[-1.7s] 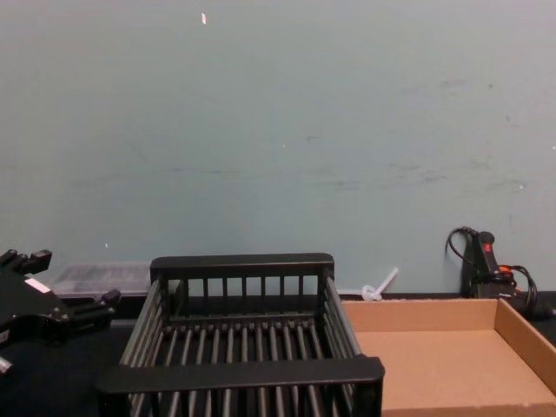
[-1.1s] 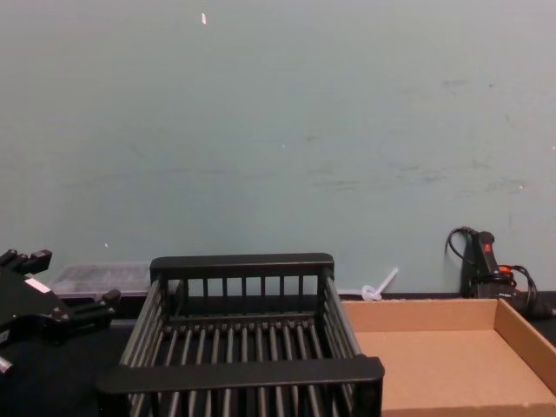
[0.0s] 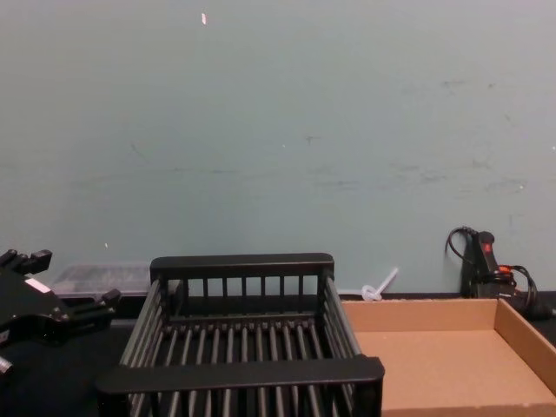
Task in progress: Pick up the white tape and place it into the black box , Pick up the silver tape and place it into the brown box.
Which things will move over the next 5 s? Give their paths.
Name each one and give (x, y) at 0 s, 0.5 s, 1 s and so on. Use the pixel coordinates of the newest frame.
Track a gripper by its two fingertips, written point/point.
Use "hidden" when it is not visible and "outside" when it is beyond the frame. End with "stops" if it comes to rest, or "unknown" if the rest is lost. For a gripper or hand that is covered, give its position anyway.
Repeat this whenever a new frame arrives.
white tape roll: hidden hidden hidden hidden hidden (549, 414) (540, 390) (503, 348) (436, 315) (361, 301) (308, 301)
right gripper: outside outside outside outside outside outside outside (507, 315)/(516, 305) (452, 291)/(463, 283) (378, 276)/(390, 267) (329, 275)/(341, 267)

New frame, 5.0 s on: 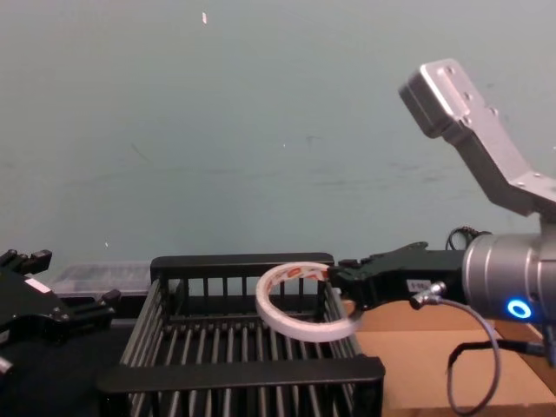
white tape roll: (308, 301) (304, 300) (295, 383) stops
right gripper: (329, 275)/(341, 267) (325, 273)/(336, 264) (316, 278)/(342, 262) (306, 284)/(353, 257) (310, 283)/(369, 250) (350, 291)/(409, 258) (414, 328)/(470, 291) (477, 366)/(532, 325) (501, 408)/(554, 367) outside outside

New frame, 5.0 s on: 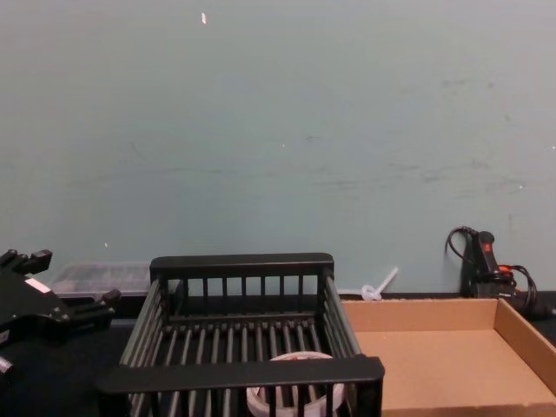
silver tape roll: hidden hidden hidden hidden hidden hidden hidden hidden (484, 375) (490, 346) (484, 348)
right gripper: outside outside outside outside outside outside outside outside (488, 351)/(502, 340) (494, 326)/(510, 316) (488, 329)/(503, 321)

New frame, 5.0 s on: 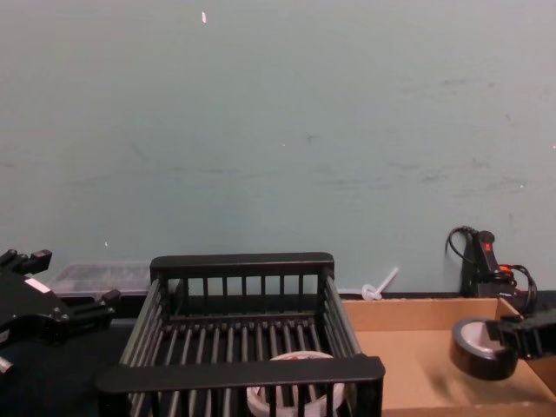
silver tape roll: (484, 348) (484, 348) (483, 381) stops
right gripper: (488, 329)/(503, 321) (488, 329)/(503, 321) (476, 333)/(511, 319) (465, 338)/(526, 313) (479, 318)/(540, 285) (493, 297)/(554, 256) (515, 312)/(554, 275) (528, 321)/(554, 286) stops

